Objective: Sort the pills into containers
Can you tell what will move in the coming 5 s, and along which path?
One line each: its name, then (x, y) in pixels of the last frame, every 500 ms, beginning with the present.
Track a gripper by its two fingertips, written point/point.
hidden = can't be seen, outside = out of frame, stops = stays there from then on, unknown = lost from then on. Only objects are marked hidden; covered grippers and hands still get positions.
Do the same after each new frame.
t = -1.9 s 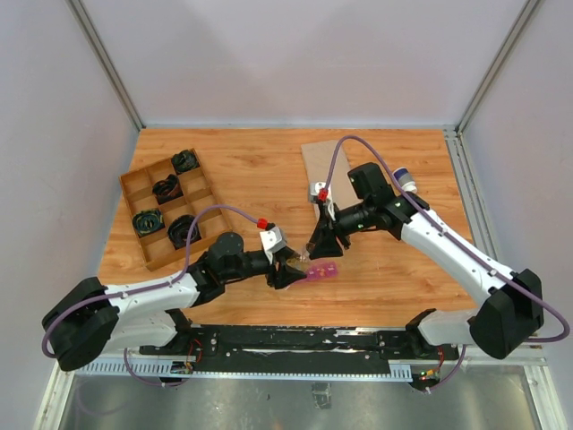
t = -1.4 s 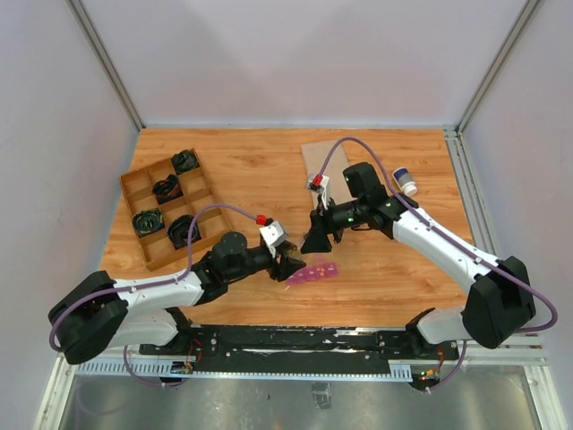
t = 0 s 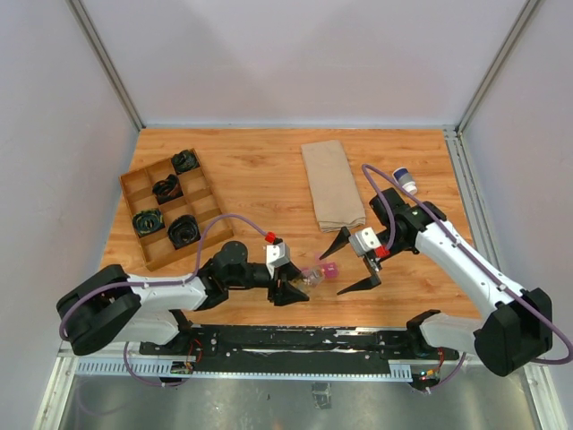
small clear bottle of yellow pills: (307, 279) (312, 281) (313, 281) (313, 282) (311, 281) (307, 274) (305, 258) (311, 258) (311, 273) (312, 279) (314, 282)
robot's left gripper: (308, 282)/(310, 298) (313, 283)/(314, 300) (314, 285)/(314, 301) (314, 285)/(314, 302) (313, 283)/(314, 300) (308, 272)/(313, 288) (302, 255)/(312, 268) (315, 257)/(322, 272) (315, 276)/(317, 293) (317, 284)/(317, 301) (318, 283)/(318, 301)
robot's right gripper: (337, 293)/(320, 259) (334, 292)/(318, 264) (330, 290)/(315, 266) (327, 288)/(315, 269) (324, 285)/(316, 271) (318, 273)/(313, 260) (309, 254)/(311, 243) (321, 258)/(321, 227) (340, 294)/(323, 256) (338, 296)/(319, 260) (331, 291)/(317, 266)

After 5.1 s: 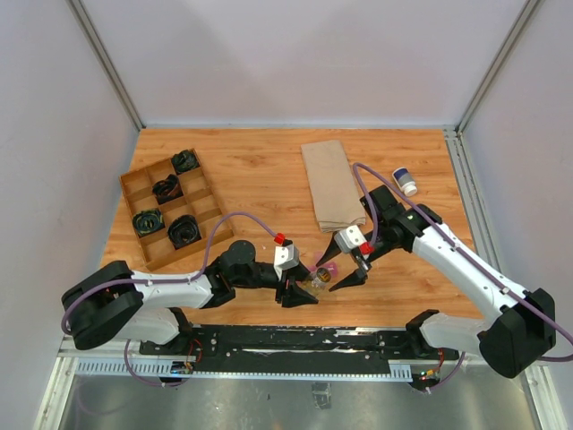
small clear bottle of yellow pills: (314, 282) (312, 278) (309, 270) (301, 251) (305, 268) (308, 281) (310, 288) (308, 282) (304, 259) (307, 234) (310, 240)
robot's left gripper: (318, 283)/(319, 301) (318, 280)/(318, 298) (315, 268)/(318, 286) (303, 249)/(314, 263) (307, 268)/(313, 284) (313, 286)/(314, 304) (316, 288)/(317, 306) (316, 287)/(317, 305) (302, 253)/(312, 267) (307, 229)/(320, 241) (317, 234)/(324, 250)
robot's right gripper: (329, 289)/(317, 267) (324, 283)/(316, 268) (318, 271)/(312, 257) (305, 250)/(307, 237) (324, 263)/(320, 228) (337, 296)/(318, 260) (326, 300)/(309, 274) (318, 289)/(310, 275) (309, 252)/(309, 239) (313, 226)/(322, 212) (326, 233)/(329, 199)

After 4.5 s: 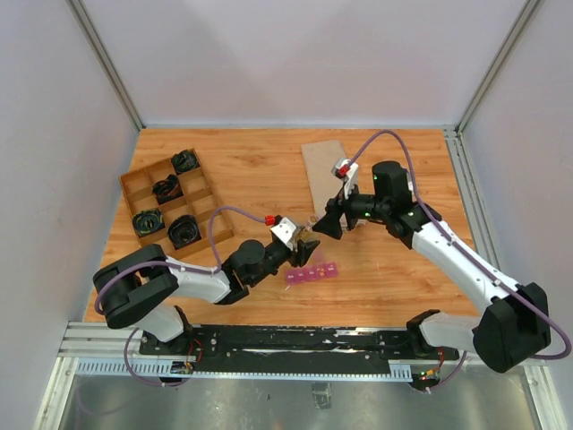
small clear bottle of yellow pills: (307, 233) (310, 240) (313, 248) (313, 250) (313, 249) (309, 243) (300, 231) (301, 236) (310, 257) stops
robot's left gripper: (307, 228)/(320, 240) (317, 235)/(323, 251) (318, 245)/(321, 263) (318, 247)/(321, 265) (318, 248)/(321, 266) (315, 243)/(320, 260) (302, 223)/(313, 236) (304, 234)/(312, 249) (313, 255)/(316, 272) stops
robot's right gripper: (314, 226)/(326, 208) (327, 236)/(328, 200) (324, 252)/(314, 217) (324, 256)/(314, 228) (324, 256)/(316, 235) (318, 247)/(314, 233) (306, 220)/(312, 210) (322, 233)/(326, 200) (328, 273)/(315, 238) (323, 273)/(312, 245) (318, 262)/(313, 247)

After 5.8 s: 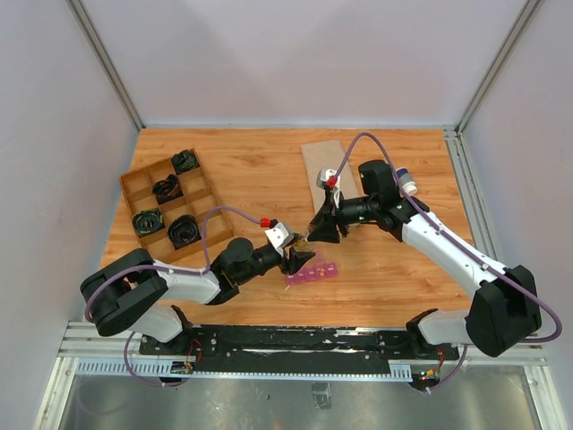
small clear bottle of yellow pills: (304, 243) (310, 244) (316, 259) (316, 261) (315, 261) (309, 247) (307, 241) (306, 242) (304, 244) (307, 228) (297, 206)
robot's left gripper: (305, 237)/(315, 251) (312, 242)/(320, 257) (319, 258)/(323, 275) (320, 259)/(323, 276) (319, 259)/(323, 276) (312, 245)/(319, 260) (308, 238)/(318, 251) (306, 236)/(320, 254) (297, 234)/(314, 259) (278, 241)/(297, 265) (272, 254)/(289, 279)
robot's right gripper: (308, 237)/(310, 226) (318, 241)/(318, 211) (328, 269)/(317, 235) (325, 267)/(316, 243) (324, 263)/(318, 246) (315, 245)/(314, 233) (309, 236)/(310, 225) (308, 238)/(308, 227) (308, 239)/(308, 228) (309, 225)/(311, 214) (294, 200)/(298, 189)

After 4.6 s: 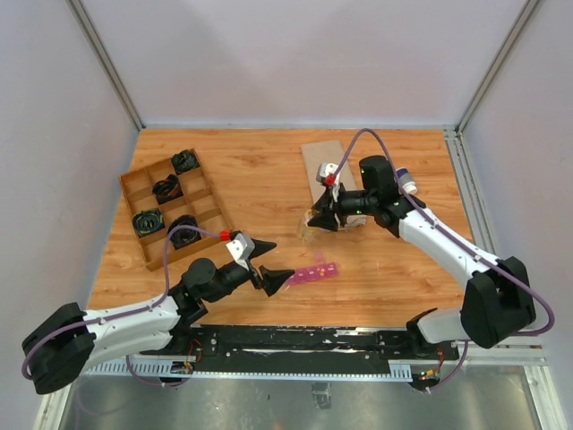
small clear bottle of yellow pills: (307, 226) (295, 203) stops
robot's left gripper: (276, 244)/(294, 269) (271, 255)/(289, 280) (275, 257)/(290, 284) (279, 259)/(292, 287) (294, 258)/(303, 287) (302, 263)/(309, 285) (305, 268)/(310, 280) stops
robot's right gripper: (308, 222)/(311, 210) (291, 199)/(295, 188) (289, 199)/(293, 188) (293, 203)/(300, 178) (323, 231)/(328, 213) (324, 232)/(329, 219) (325, 234)/(329, 226) (323, 242)/(324, 241) (319, 247)/(319, 246) (316, 257)/(316, 256) (322, 268)/(322, 267)

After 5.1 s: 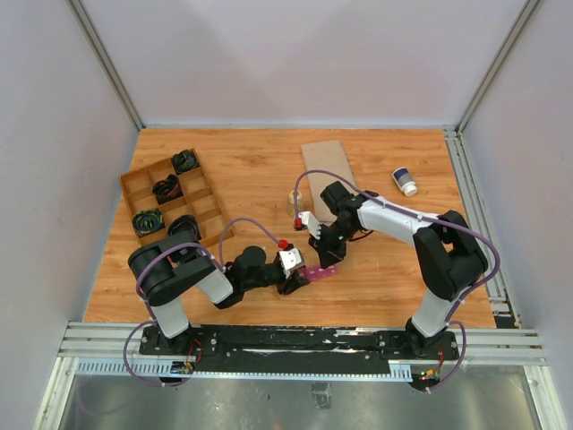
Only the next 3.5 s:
robot's left gripper: (306, 269)/(310, 281) (306, 269)/(310, 281) (306, 269)/(310, 281) (306, 268)/(310, 280) (307, 267)/(311, 280) (306, 258)/(314, 278) (294, 231)/(310, 258) (260, 177)/(276, 202)
robot's right gripper: (322, 267)/(323, 266) (320, 261)/(320, 259) (319, 269)/(319, 268) (320, 265)/(320, 264) (323, 272)/(323, 271) (328, 256)/(328, 249) (351, 242)/(359, 207) (370, 192)/(397, 156)

